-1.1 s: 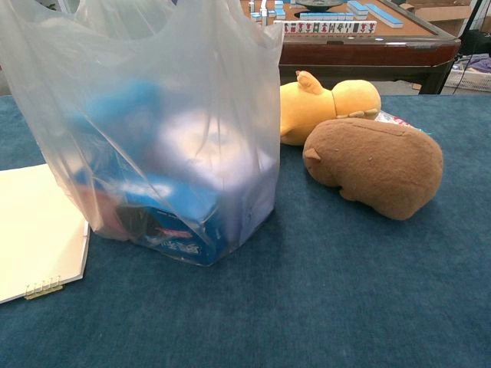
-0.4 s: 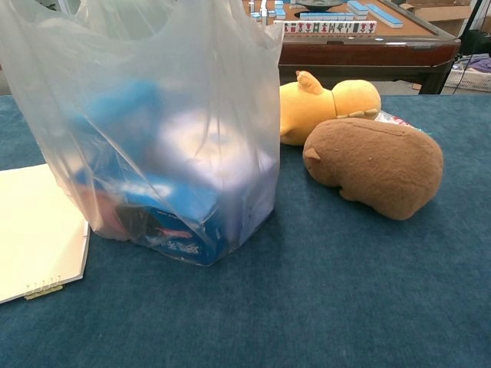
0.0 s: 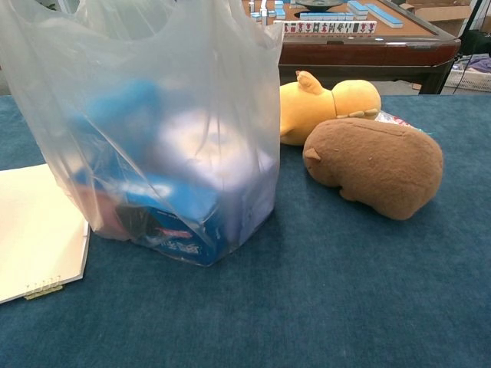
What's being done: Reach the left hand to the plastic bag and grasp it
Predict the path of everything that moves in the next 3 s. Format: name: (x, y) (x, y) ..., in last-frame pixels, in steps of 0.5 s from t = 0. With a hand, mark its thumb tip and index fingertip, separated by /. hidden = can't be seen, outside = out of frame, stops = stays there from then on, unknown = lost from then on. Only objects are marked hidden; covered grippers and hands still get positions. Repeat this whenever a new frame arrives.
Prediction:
translucent plastic bag with boxes: (156, 119) (155, 119) (160, 120) (170, 127) (185, 133) (202, 137) (209, 141)
black robot hand: outside outside outside (167, 5)/(207, 11) (198, 6)/(242, 6) (236, 8)/(285, 15) (239, 15)/(276, 23)

